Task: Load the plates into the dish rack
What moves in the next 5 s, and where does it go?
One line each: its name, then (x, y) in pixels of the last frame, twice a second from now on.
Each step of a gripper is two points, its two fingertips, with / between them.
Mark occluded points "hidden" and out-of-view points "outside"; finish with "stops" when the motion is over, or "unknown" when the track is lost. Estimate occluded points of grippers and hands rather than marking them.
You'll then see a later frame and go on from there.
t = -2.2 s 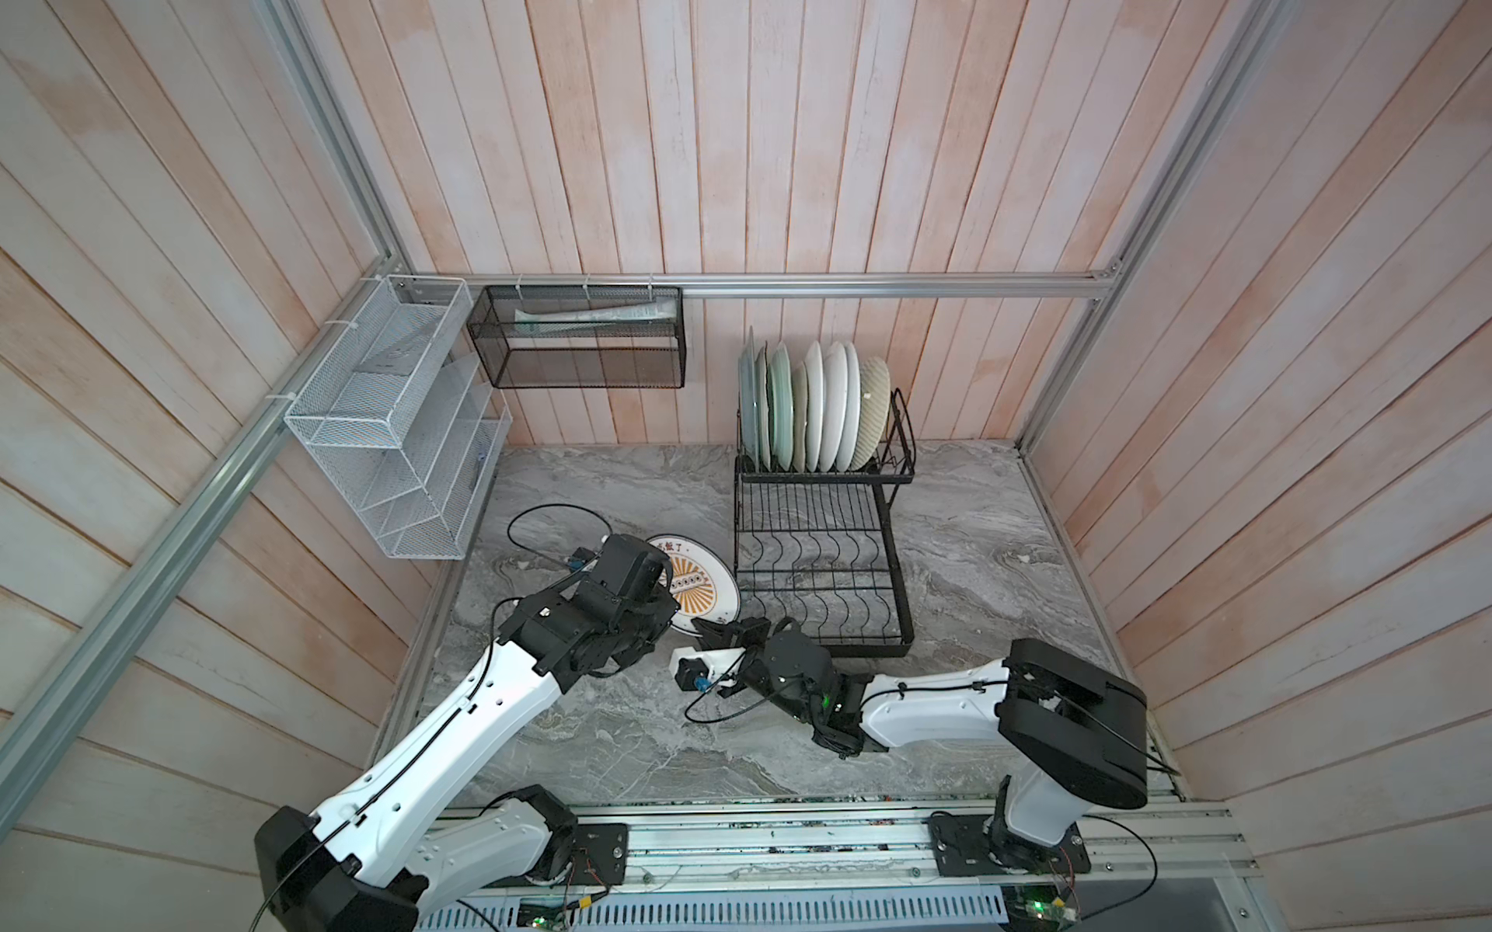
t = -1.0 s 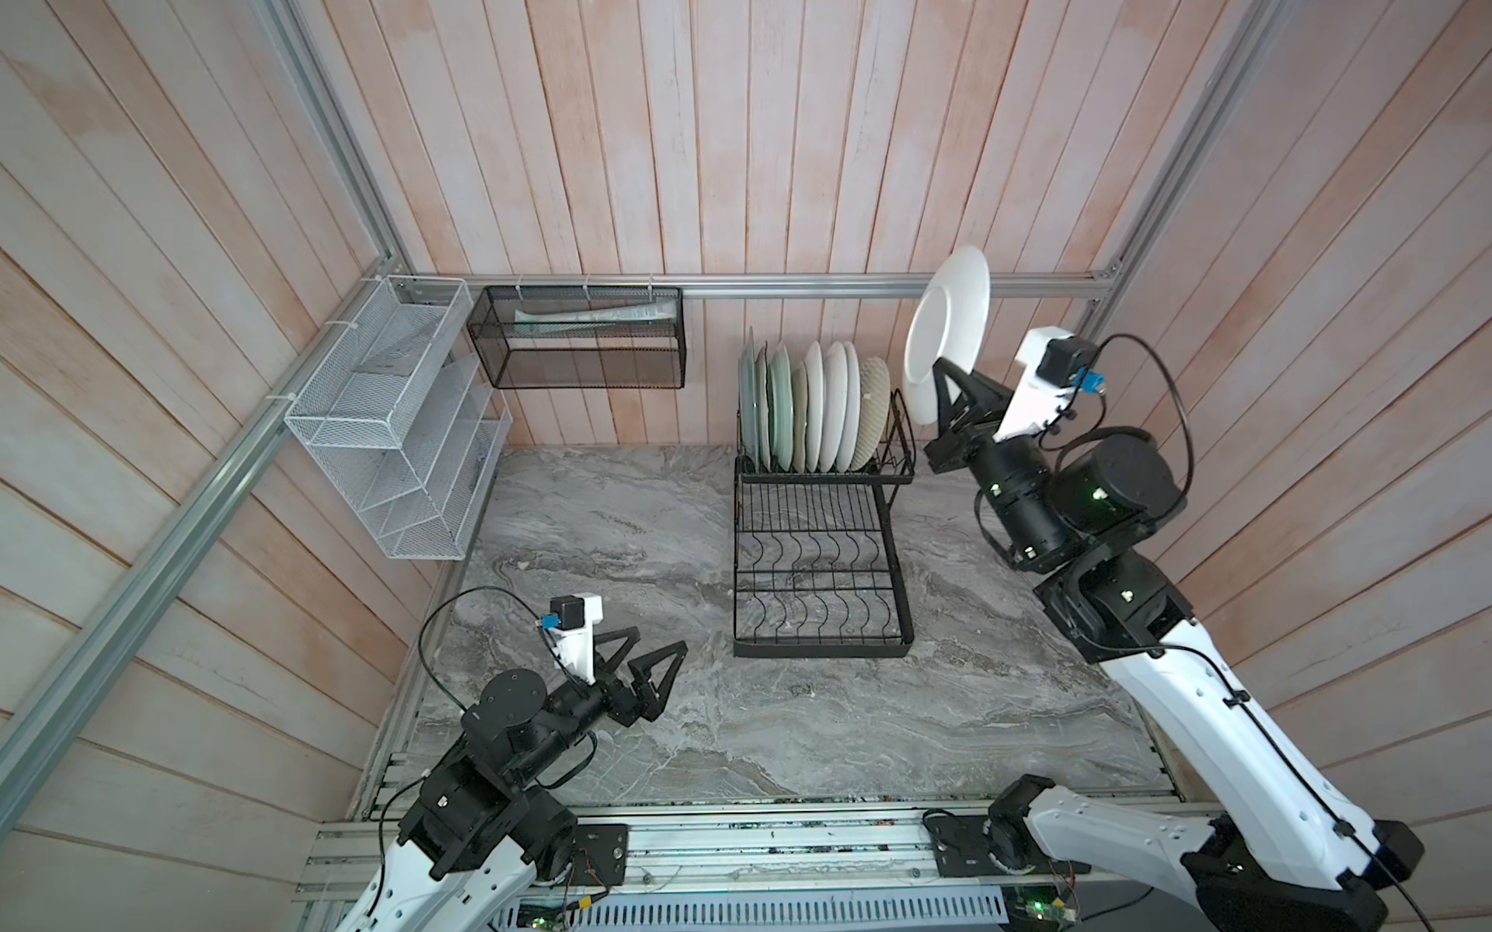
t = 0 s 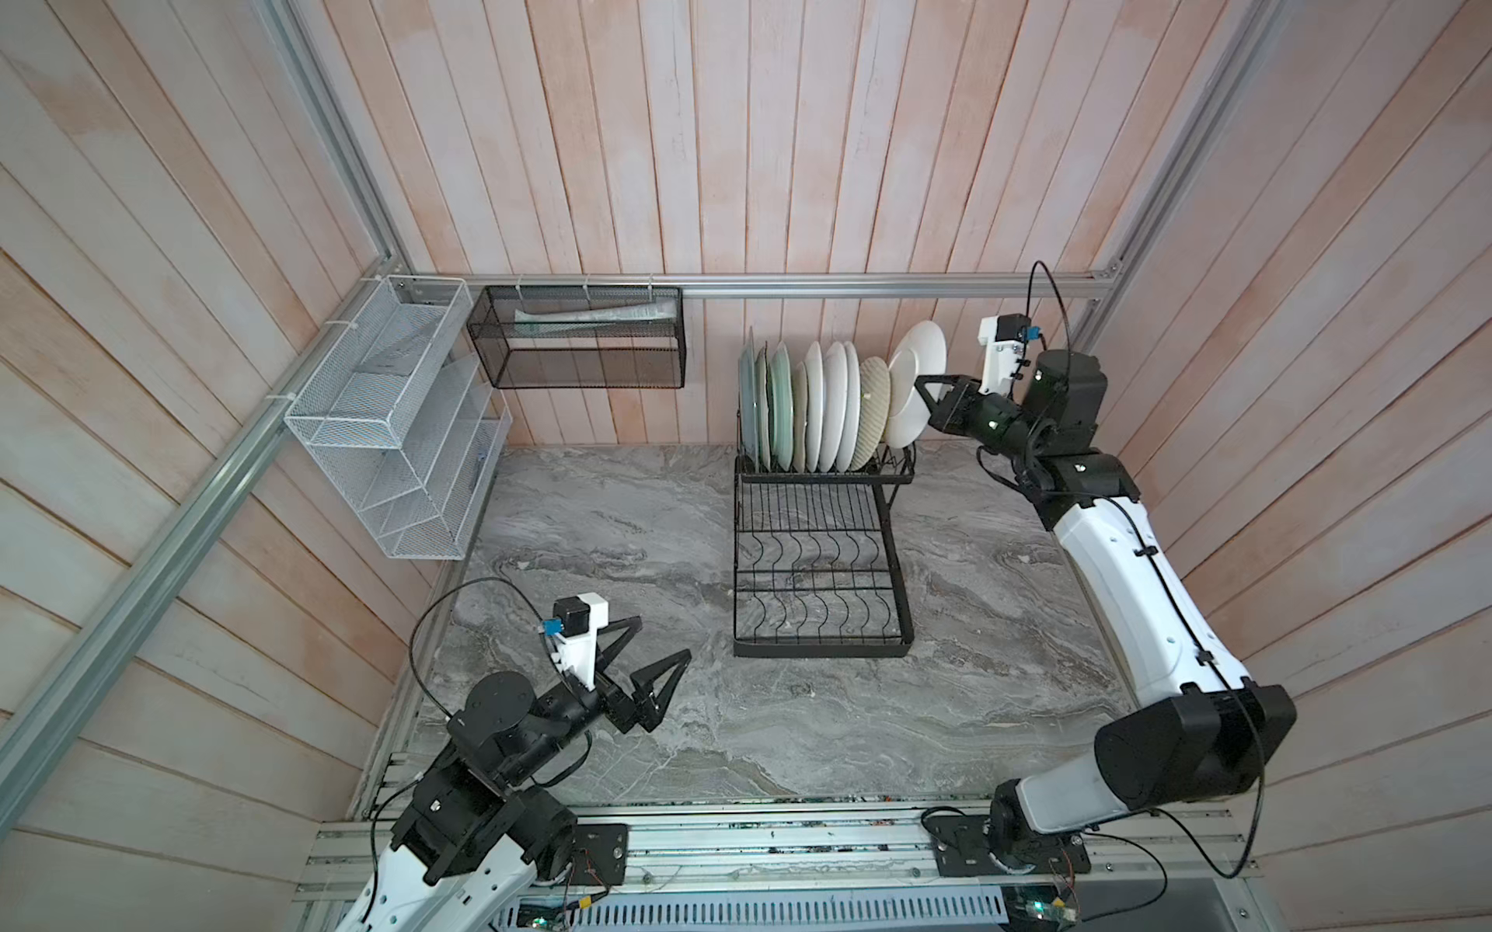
white plate with orange pattern: (914, 387) (902, 401) (902, 403) (902, 398) (902, 399) (893, 408) stops
robot's right gripper: (917, 380)/(919, 381) (906, 393)/(908, 394) (906, 395)/(908, 395) (908, 389)/(910, 390) (905, 390)/(907, 391) (897, 398)/(899, 399) (882, 408)/(884, 408) (881, 408)/(884, 408) (881, 406)/(892, 408) (883, 402)/(899, 404) (904, 379)/(928, 382)

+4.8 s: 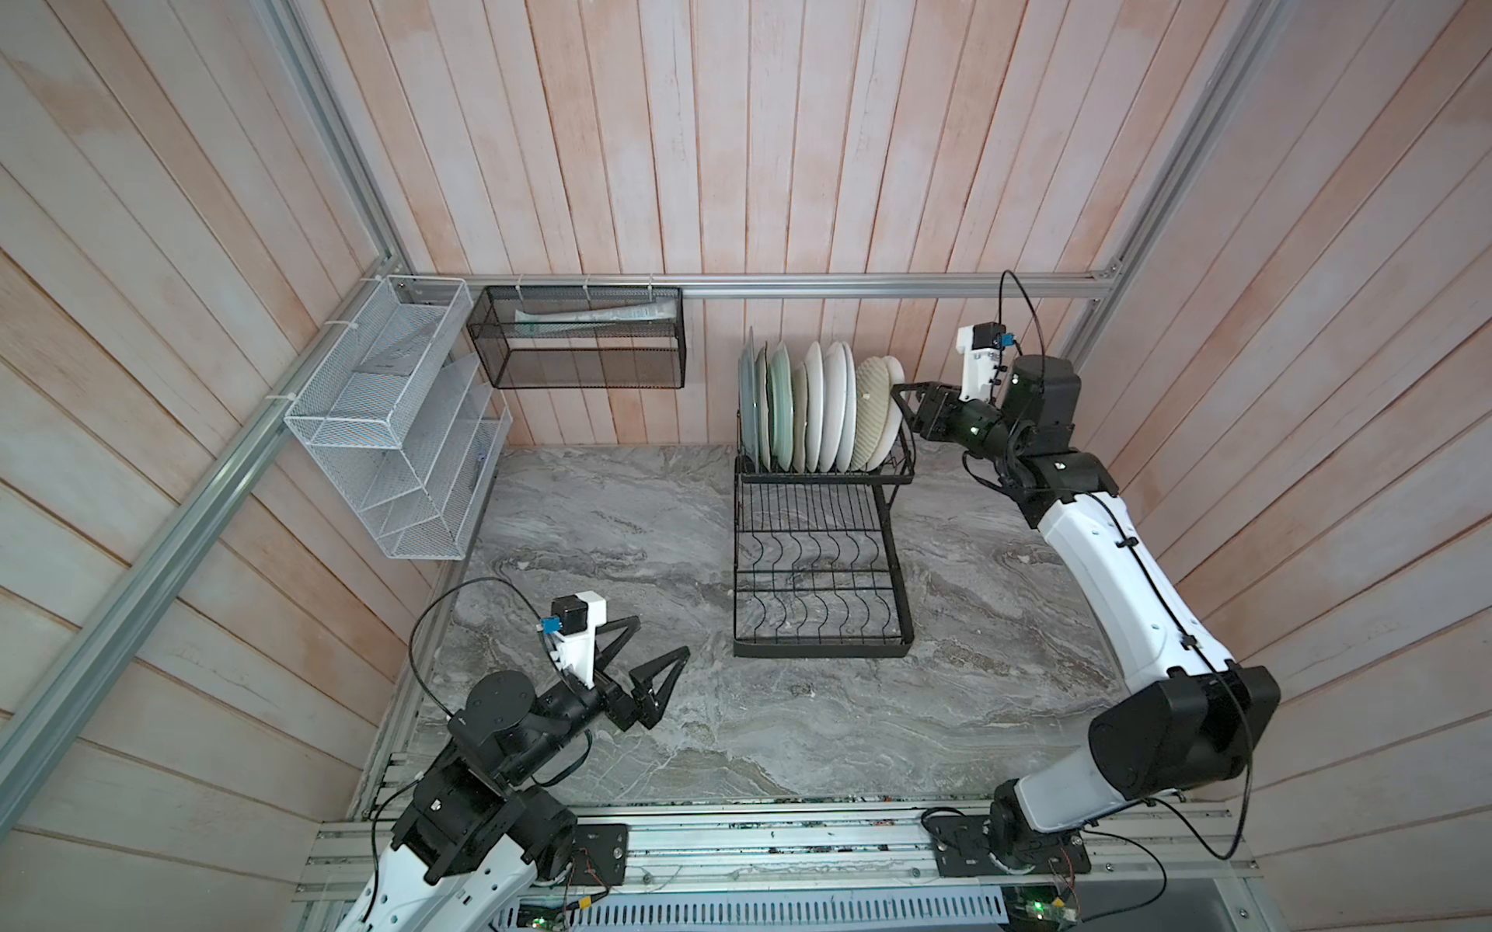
white plate with orange pattern: (884, 415) (884, 415) (884, 415) (884, 415) (884, 415) (883, 415) (873, 418) (849, 429) (825, 440) (809, 447) (809, 447)
black wire dish rack: (821, 534) (821, 534) (821, 534) (821, 534) (821, 534) (820, 534) (810, 537) (789, 552) (769, 568) (755, 578) (755, 578)
robot's left gripper: (640, 620)/(687, 650) (636, 622)/(686, 637) (687, 621)/(730, 621) (716, 596)/(748, 594) (723, 598)/(743, 597) (734, 596)/(737, 596) (723, 600)/(725, 599) (671, 643)/(672, 643) (666, 647)/(671, 646) (627, 618)/(684, 604) (533, 606)/(586, 571)
robot's right gripper: (893, 388)/(915, 391) (932, 406)/(959, 410) (919, 560)/(945, 567) (893, 607)/(910, 612) (899, 597)/(911, 600) (896, 603)/(908, 605) (892, 607)/(893, 608) (848, 637)/(850, 637) (842, 636)/(854, 639) (848, 587)/(896, 588) (954, 550)/(1007, 566)

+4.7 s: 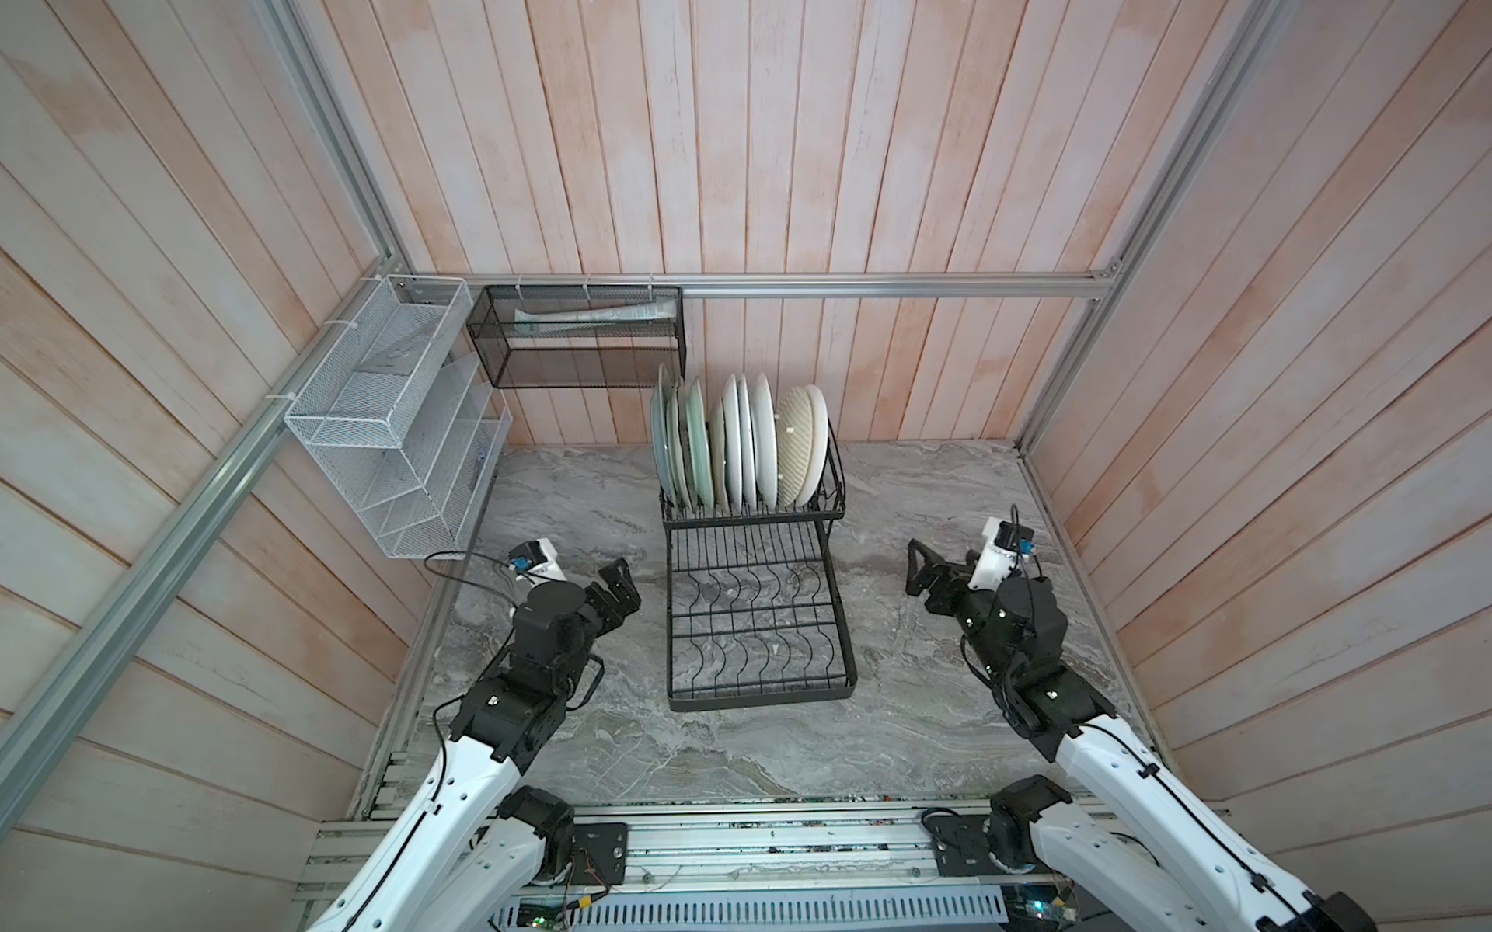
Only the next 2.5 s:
robot's left gripper: (569, 591)/(622, 563) (506, 614)/(563, 578) (527, 593)/(586, 576) (521, 584)/(580, 569) (528, 565)/(585, 552) (531, 568)/(588, 556)
robot's right gripper: (914, 542)/(968, 553) (962, 564)/(1017, 580) (966, 580)/(1026, 593) (963, 571)/(1025, 580) (955, 558)/(1014, 566) (952, 562)/(1010, 568)

